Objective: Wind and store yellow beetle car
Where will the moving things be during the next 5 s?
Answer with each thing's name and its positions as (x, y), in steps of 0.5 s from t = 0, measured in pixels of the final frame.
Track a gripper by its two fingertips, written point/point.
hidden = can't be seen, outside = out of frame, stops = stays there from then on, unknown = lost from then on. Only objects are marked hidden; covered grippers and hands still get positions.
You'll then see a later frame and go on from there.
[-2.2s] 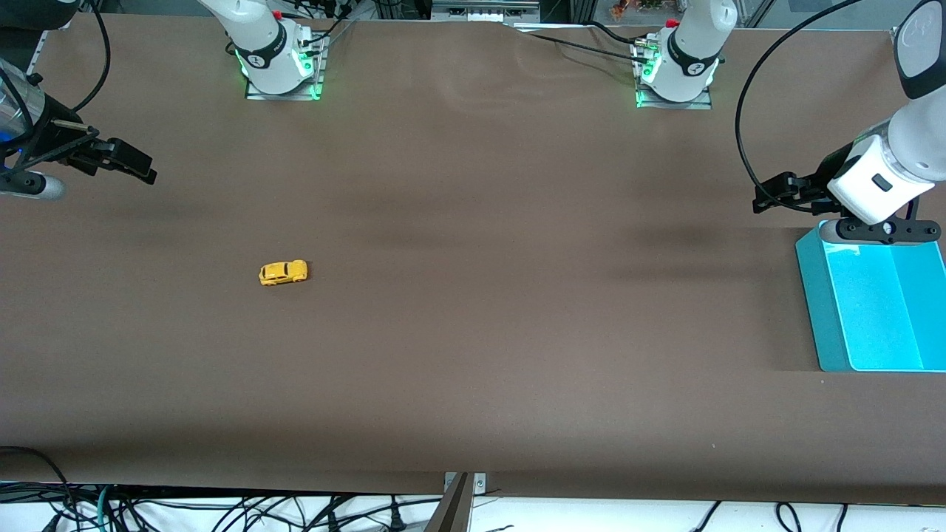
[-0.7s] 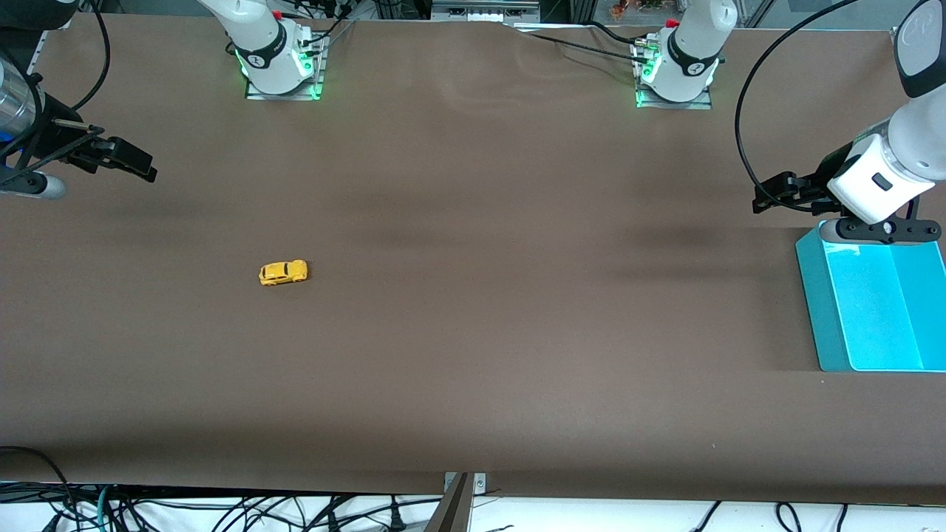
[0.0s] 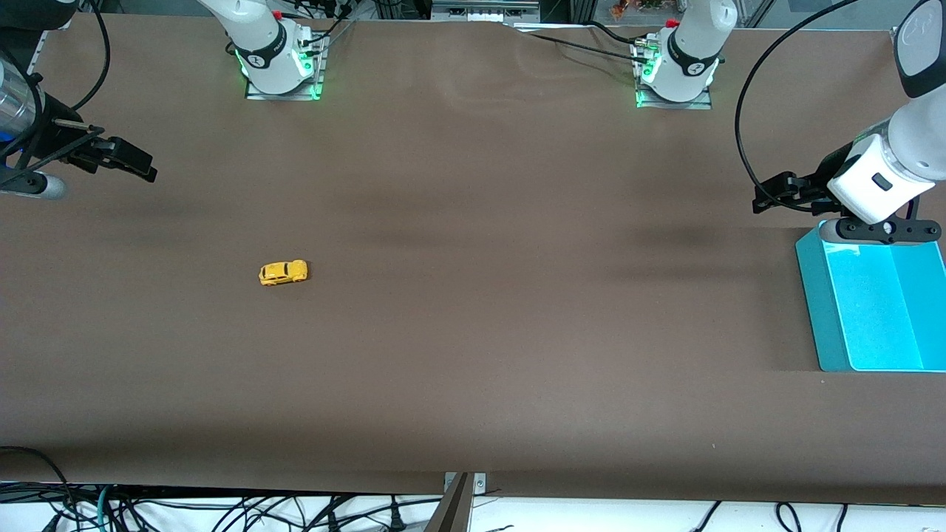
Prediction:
robot's right gripper: (98, 168)/(151, 176) (98, 168)/(151, 176) (98, 168)/(151, 176) (97, 168)/(150, 176) (97, 168)/(150, 176) (97, 167)/(150, 175) (100, 167)/(153, 174) (152, 182)/(203, 180) (195, 234)/(235, 208) (243, 282)/(256, 243) (277, 285)/(278, 249)

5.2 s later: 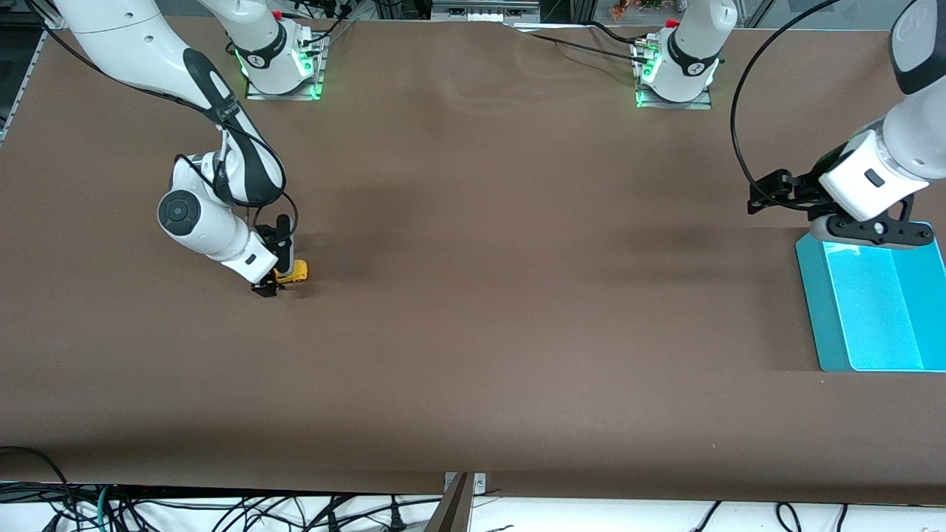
yellow beetle toy car: (284, 272) (284, 270) (278, 267) (250, 265) (214, 262) (187, 256) (176, 253) (165, 249) (186, 250) (294, 251) (460, 253)
robot's left gripper: (751, 207)/(806, 214) (738, 197)/(789, 222) (738, 194)/(782, 228) (736, 195)/(778, 232) (737, 194)/(778, 232) (734, 195)/(772, 235) (733, 196)/(769, 236) (730, 196)/(765, 237) stops
robot's right gripper: (281, 288)/(281, 253) (286, 281)/(285, 264) (285, 277)/(286, 259) (267, 276)/(268, 258) (214, 272)/(214, 254) (188, 265)/(189, 248) (170, 260)/(172, 243) (166, 259)/(169, 240) (156, 263)/(160, 226) (143, 261)/(157, 223) (110, 239)/(142, 203)

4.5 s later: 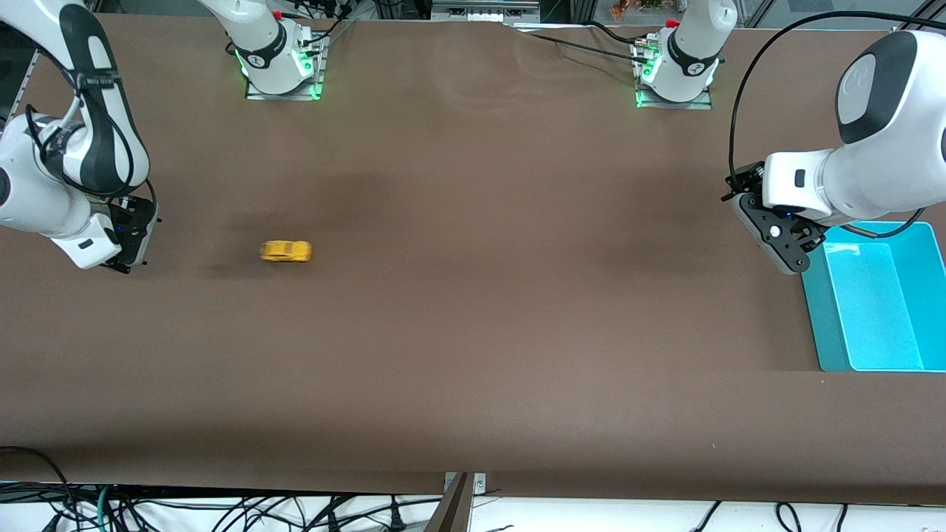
yellow beetle toy car: (287, 251) (453, 253) (584, 254) (644, 253) (652, 254) (652, 254) (651, 254) (650, 254) (650, 254) (651, 255) (661, 259)
robot's left gripper: (729, 198)/(762, 240) (729, 198)/(761, 241) (726, 214)/(753, 258) (706, 233)/(726, 274) (675, 240)/(690, 279) (657, 246)/(667, 282) (651, 245)/(660, 281) (653, 246)/(663, 281) (653, 239)/(661, 274) (650, 243)/(655, 265) (655, 248)/(659, 265)
robot's right gripper: (143, 261)/(157, 223) (111, 240)/(142, 204) (81, 193)/(131, 172) (81, 169)/(135, 174) (61, 175)/(116, 181) (68, 183)/(123, 190) stops

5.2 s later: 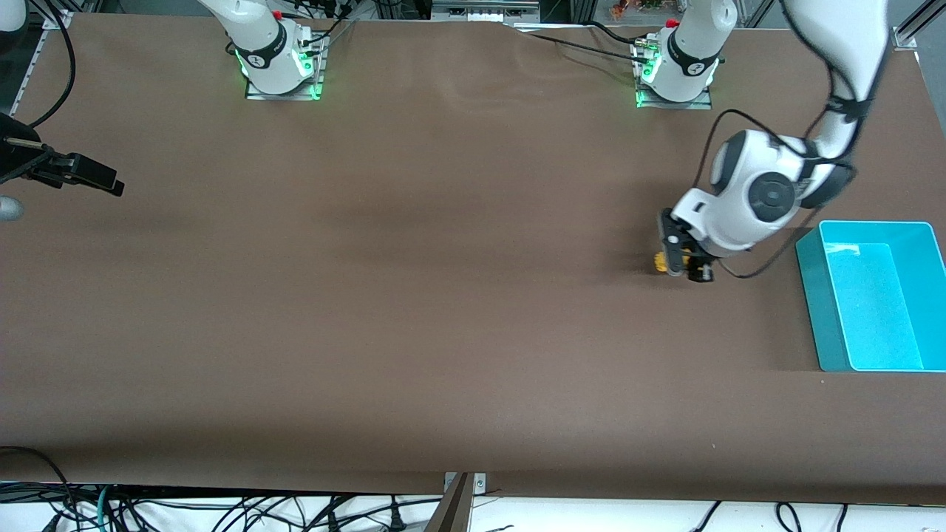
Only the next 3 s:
yellow beetle toy car: (677, 262) (764, 269) (848, 270) (861, 281) (860, 287) stops
robot's left gripper: (682, 251)/(686, 270) (790, 261)/(793, 281) (852, 263)/(855, 282) (853, 275)/(855, 293) (848, 279)/(850, 298) (853, 273)/(856, 312) (857, 251)/(869, 298)

